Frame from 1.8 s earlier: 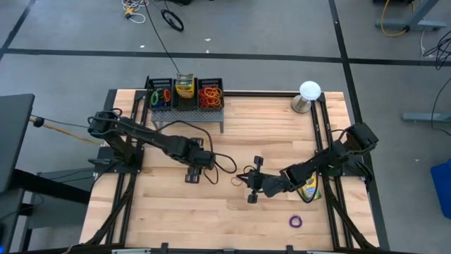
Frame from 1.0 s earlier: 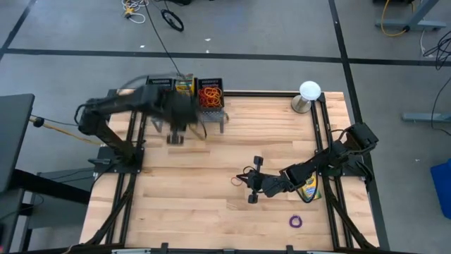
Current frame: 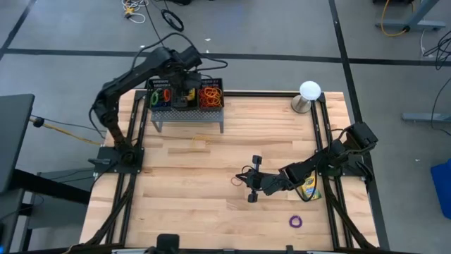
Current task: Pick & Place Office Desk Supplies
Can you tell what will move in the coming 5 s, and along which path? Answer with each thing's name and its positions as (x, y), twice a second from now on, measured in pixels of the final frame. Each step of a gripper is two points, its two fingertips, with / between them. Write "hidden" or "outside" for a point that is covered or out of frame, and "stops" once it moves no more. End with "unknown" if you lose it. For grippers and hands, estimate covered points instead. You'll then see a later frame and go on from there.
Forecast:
robot's left gripper: (187, 90)/(187, 94) (187, 88)/(187, 95) (187, 84)/(187, 92) (186, 84)/(186, 93) (181, 79)/(182, 89) (203, 129)/(203, 129) (203, 153)/(204, 154) (192, 142)/(197, 148) (192, 137)/(196, 143) (196, 149)/(196, 149) (193, 162)/(193, 162)

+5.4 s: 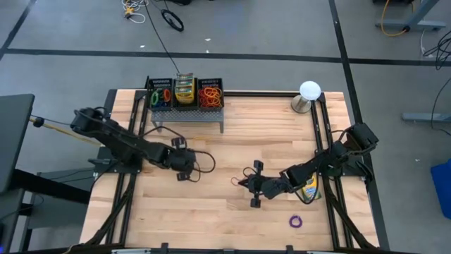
robot's left gripper: (190, 156)/(191, 160) (191, 147)/(189, 154) (191, 152)/(191, 152) (189, 172)/(189, 176) (192, 153)/(193, 164) (193, 150)/(193, 160) (192, 160)/(192, 161) (189, 158)/(189, 161) (189, 151)/(191, 156) (191, 152)/(191, 152) (197, 142)/(197, 142)

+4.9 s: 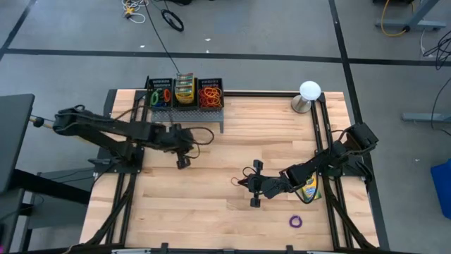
robot's left gripper: (193, 148)/(193, 148) (205, 100)/(205, 100) (210, 81)/(210, 81) (211, 81)/(214, 86) (220, 118)/(221, 120) (213, 158)/(213, 159) (208, 160)/(208, 160) stops
robot's right gripper: (238, 183)/(238, 182) (238, 183)/(238, 182) (238, 183)/(238, 182) (238, 183)/(238, 182) (237, 183)/(237, 183) (241, 188)/(241, 188) (247, 182)/(249, 177) (247, 182)/(250, 175) (247, 179)/(247, 178) (244, 176)/(244, 176) (235, 154)/(235, 153)

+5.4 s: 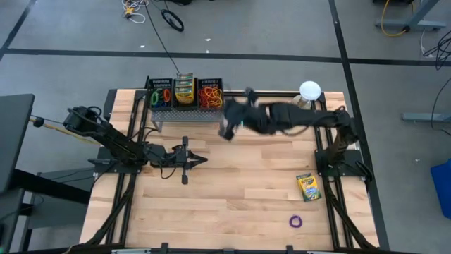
robot's left gripper: (208, 160)/(208, 160) (208, 160)/(208, 160) (208, 160)/(208, 160) (208, 159)/(208, 160) (208, 159)/(208, 160) (208, 159)/(208, 160) (208, 159)/(208, 160) (208, 159)/(208, 160) (211, 162)/(211, 162) (218, 180)/(218, 181) (217, 183)/(217, 184)
robot's right gripper: (225, 109)/(225, 109) (222, 70)/(222, 70) (217, 66)/(217, 66) (212, 78)/(212, 78) (209, 83)/(210, 82) (216, 87)/(220, 83) (217, 94)/(217, 93) (225, 121)/(225, 121) (258, 157)/(258, 157) (279, 201)/(279, 201) (300, 222)/(304, 219)

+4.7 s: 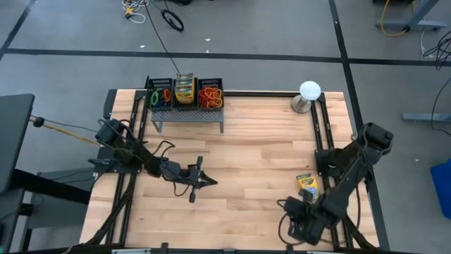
purple hair tie: hidden (295, 222) (295, 222) (295, 222) (279, 202) (256, 181) (235, 170) (214, 159) (208, 159) (206, 159) (199, 152)
robot's left gripper: (217, 183)/(217, 184) (217, 184)/(217, 184) (217, 184)/(217, 184) (217, 184)/(217, 185) (213, 177)/(213, 177) (196, 159)/(196, 159) (199, 157)/(200, 163) (202, 153)/(206, 164) (206, 153)/(209, 164) (207, 157)/(207, 158) (205, 155)/(206, 156)
robot's right gripper: (287, 215)/(287, 214) (302, 222)/(307, 219) (299, 219)/(303, 217) (298, 221)/(302, 218) (286, 200)/(286, 200) (251, 171)/(252, 171) (225, 147)/(225, 147) (214, 151)/(214, 150) (210, 155)/(210, 155) (210, 159)/(210, 159) (214, 161)/(219, 155)

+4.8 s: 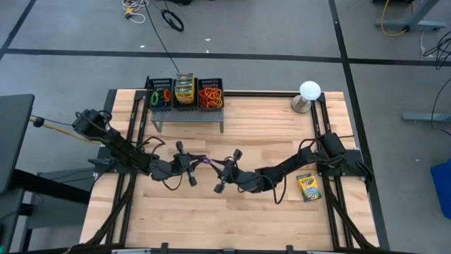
purple hair tie: (204, 159) (191, 140) (172, 115) (165, 89) (160, 83) (158, 89) (158, 93) stops
robot's left gripper: (206, 156)/(207, 157) (202, 152)/(203, 152) (174, 110)/(174, 110) (159, 76)/(160, 76) (157, 75)/(158, 76) (153, 86)/(154, 87) (155, 87)/(159, 90) (156, 93)/(160, 97) (185, 131)/(185, 131) (196, 148)/(196, 148) (205, 153)/(205, 154)
robot's right gripper: (209, 163)/(211, 160) (217, 171)/(222, 163) (227, 171)/(227, 170) (227, 171)/(227, 171) (227, 171)/(227, 171) (227, 172)/(227, 171) (227, 172)/(227, 171) (227, 172)/(227, 172) (226, 180)/(226, 179) (229, 184)/(229, 183) (270, 177)/(271, 177)

